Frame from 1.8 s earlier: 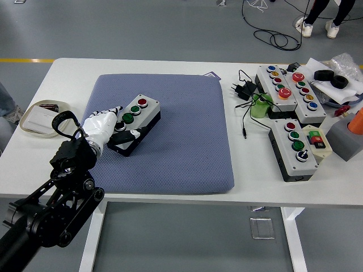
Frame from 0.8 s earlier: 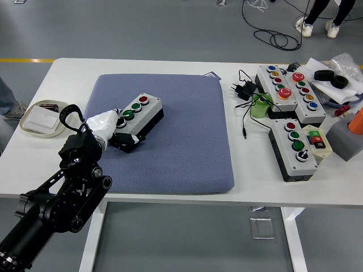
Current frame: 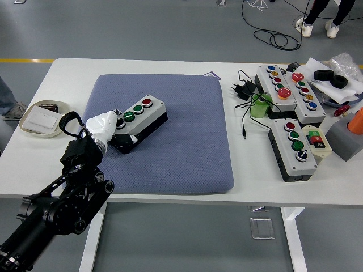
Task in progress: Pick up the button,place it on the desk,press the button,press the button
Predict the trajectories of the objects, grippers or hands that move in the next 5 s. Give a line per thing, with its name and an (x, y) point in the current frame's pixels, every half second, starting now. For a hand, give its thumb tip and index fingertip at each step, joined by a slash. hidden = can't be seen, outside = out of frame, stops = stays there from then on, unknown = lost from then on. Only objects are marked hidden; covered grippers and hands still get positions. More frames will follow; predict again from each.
grey push-button control box: (137, 124) (140, 109) (155, 107) (165, 128) (164, 135) (160, 139) (157, 142) stops
white five-fingered robot hand: (142, 138)/(121, 113) (141, 125)/(123, 96) (148, 125)/(144, 91) (153, 143)/(160, 108) (151, 148)/(159, 115) (147, 152)/(155, 120) (145, 153)/(154, 120) (148, 134)/(160, 94) (153, 85)/(163, 44) (154, 84)/(168, 53) (149, 125)/(165, 106)

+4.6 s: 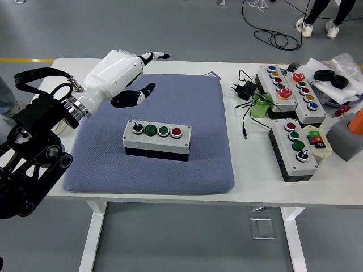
white five-fingered robot hand: (154, 85)/(168, 56) (147, 135)/(164, 118) (152, 135)/(165, 128) (155, 137)/(166, 128) (152, 136)/(163, 127) (155, 134)/(167, 124) (161, 133)/(174, 124) (160, 138)/(172, 131) (159, 130)/(171, 119) (158, 102)/(164, 78) (120, 73)/(118, 45)

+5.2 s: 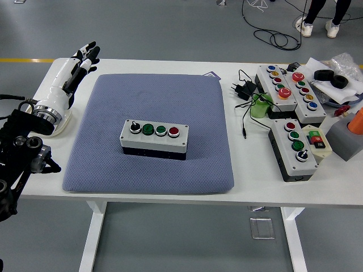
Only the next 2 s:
white five-fingered robot hand: (92, 59)/(94, 43) (66, 63)/(71, 46) (66, 63)/(73, 44) stops

